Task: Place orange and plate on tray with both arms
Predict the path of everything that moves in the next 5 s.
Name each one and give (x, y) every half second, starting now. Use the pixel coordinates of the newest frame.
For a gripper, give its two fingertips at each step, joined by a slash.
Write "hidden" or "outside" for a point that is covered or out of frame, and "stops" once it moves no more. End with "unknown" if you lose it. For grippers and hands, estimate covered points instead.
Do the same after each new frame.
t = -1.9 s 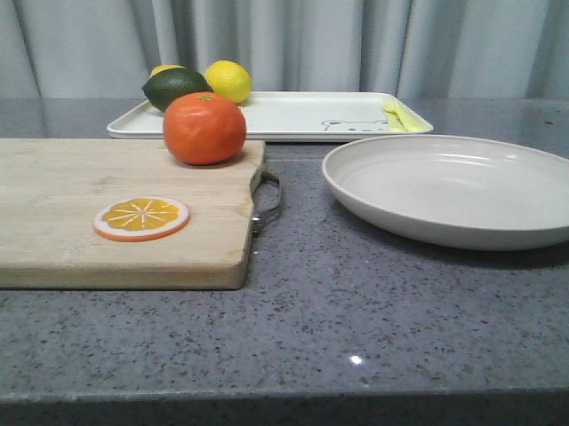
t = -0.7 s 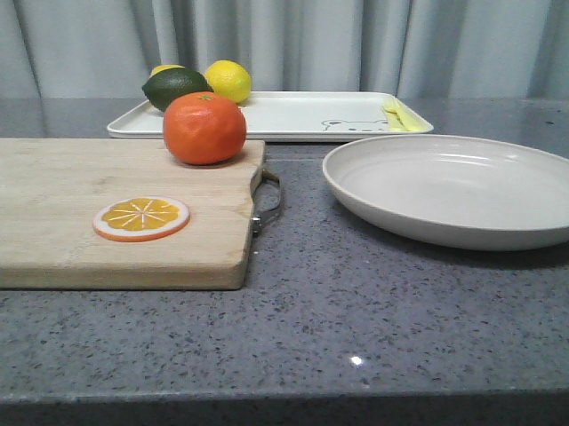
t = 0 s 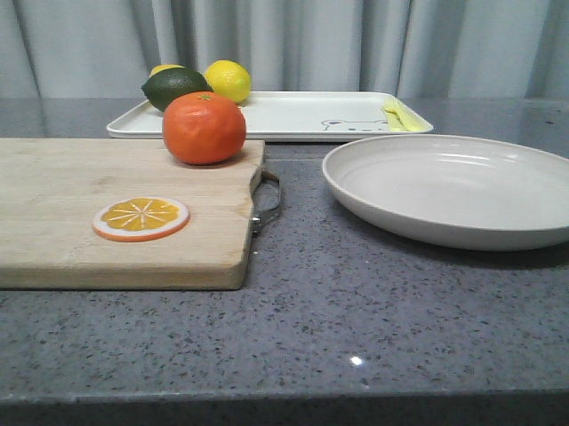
whole orange: (204, 129) (204, 129) (204, 129) (204, 129) (204, 129) (204, 129) (204, 129) (204, 129) (201, 128) (249, 105) (355, 99)
robot's left gripper: outside outside outside outside outside outside (169, 56)/(231, 48) (182, 108)/(241, 103) (186, 113)/(237, 109) (208, 91)/(254, 87) (363, 87)/(421, 83)

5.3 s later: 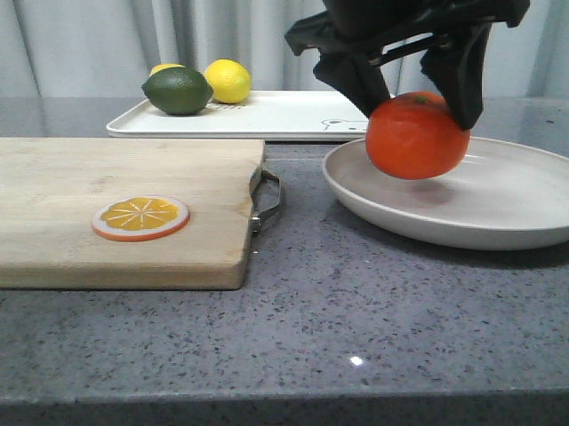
whole orange: (417, 136) (421, 154) (422, 160) (422, 160) (422, 160) (422, 160) (422, 160) (421, 159) (417, 155) (382, 82) (328, 77)
round white plate: (466, 190) (466, 190) (466, 190) (466, 190) (466, 190) (466, 190) (466, 190) (465, 189) (460, 185) (421, 106) (356, 96)
robot's left gripper: (399, 118)/(460, 115) (403, 142)/(463, 141) (396, 142)/(473, 142) (397, 42)/(459, 32) outside outside outside stops
robot's right gripper: outside outside outside outside outside outside outside outside outside (533, 94)/(537, 95) (436, 73)/(439, 74)

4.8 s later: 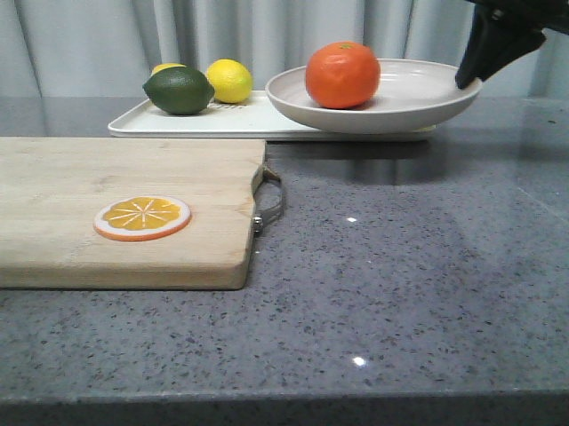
whole orange: (342, 75) (305, 81) (288, 86) (284, 92) stops
round white plate: (373, 95) (329, 98) (310, 102) (308, 105) (306, 107) stops
robot's right gripper: (474, 84)/(478, 85) (401, 80)/(404, 81) (388, 106)/(390, 107) (382, 102)/(392, 106) (384, 76)/(394, 81) (409, 43)/(409, 43) outside outside outside outside outside

